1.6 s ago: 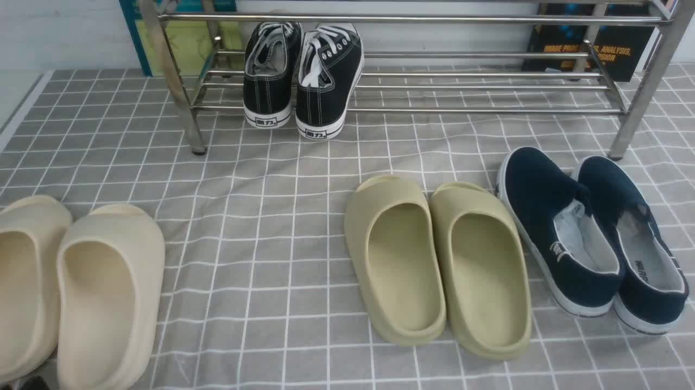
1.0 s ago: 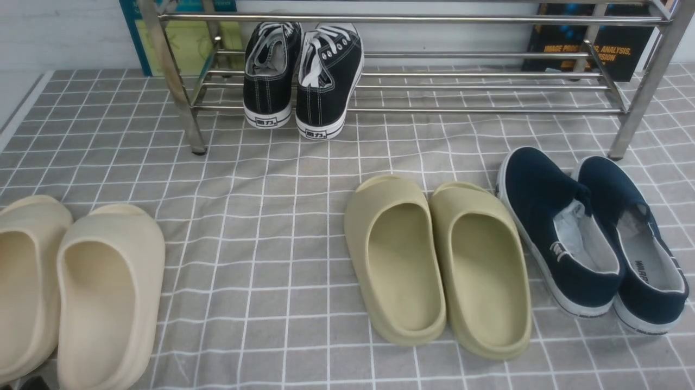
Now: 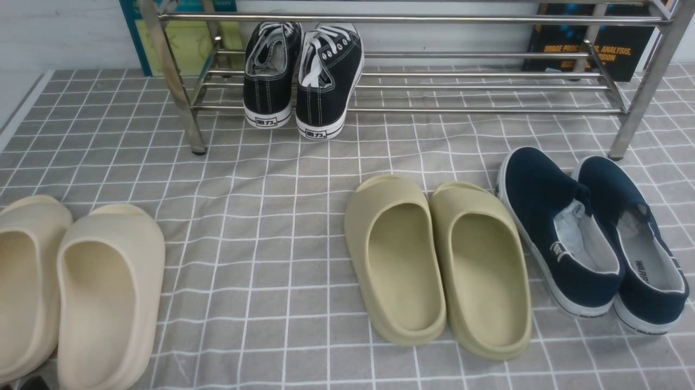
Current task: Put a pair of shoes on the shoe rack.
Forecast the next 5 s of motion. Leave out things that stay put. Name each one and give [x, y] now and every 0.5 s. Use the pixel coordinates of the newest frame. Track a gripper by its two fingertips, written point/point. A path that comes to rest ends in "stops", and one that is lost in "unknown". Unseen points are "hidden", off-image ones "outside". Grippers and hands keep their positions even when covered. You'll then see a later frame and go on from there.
navy slip-on shoe: [559, 231] [559, 231] [559, 231] [559, 231] [559, 231] [560, 230] [561, 230] [570, 217] [578, 184] [543, 145] [517, 117]
robot's right gripper: outside outside outside outside outside [649, 270]/[656, 267] [571, 288]/[606, 268] [581, 274]/[585, 272] [581, 209]/[585, 207] [534, 165]/[538, 163] [519, 142]/[522, 140]

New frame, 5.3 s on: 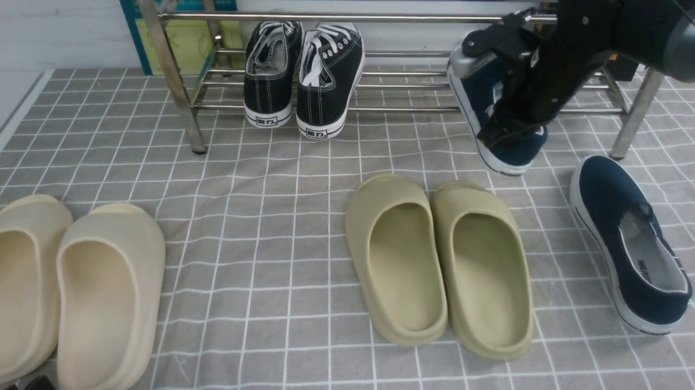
navy slip-on shoe: [496, 105] [483, 68] [470, 81] [469, 81] [465, 81] stops
navy slip-on shoe: [631, 244] [631, 244] [631, 244] [631, 244] [631, 244] [631, 244] [631, 244] [631, 244] [632, 244] [625, 197] [590, 134]
robot's right gripper: [499, 140]/[502, 138] [483, 100]/[486, 97] [472, 92]/[496, 74] [538, 99]/[542, 97] [489, 127]/[489, 127] [497, 104]/[512, 99] [568, 114]/[613, 98] [613, 283]/[660, 268] [596, 303]/[635, 289] [641, 265]/[644, 264] [592, 185]/[595, 184]

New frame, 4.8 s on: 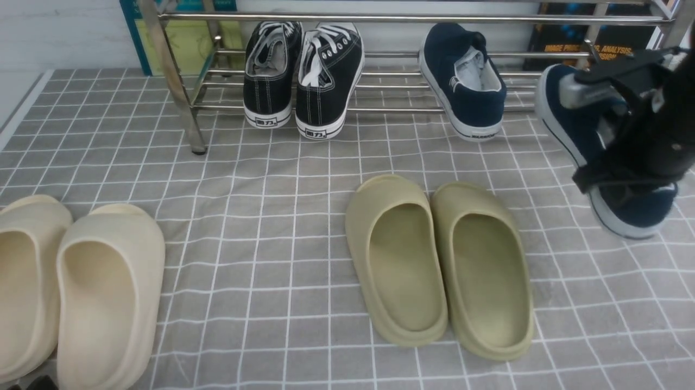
navy slip-on shoe: [606, 151] [558, 100] [530, 76] stops
robot's right gripper: [610, 197]/[613, 196] [554, 144]/[557, 142] [519, 108]/[522, 106] [515, 104]/[543, 92] [558, 48]/[571, 44] [622, 69]/[622, 69] outside outside outside outside outside

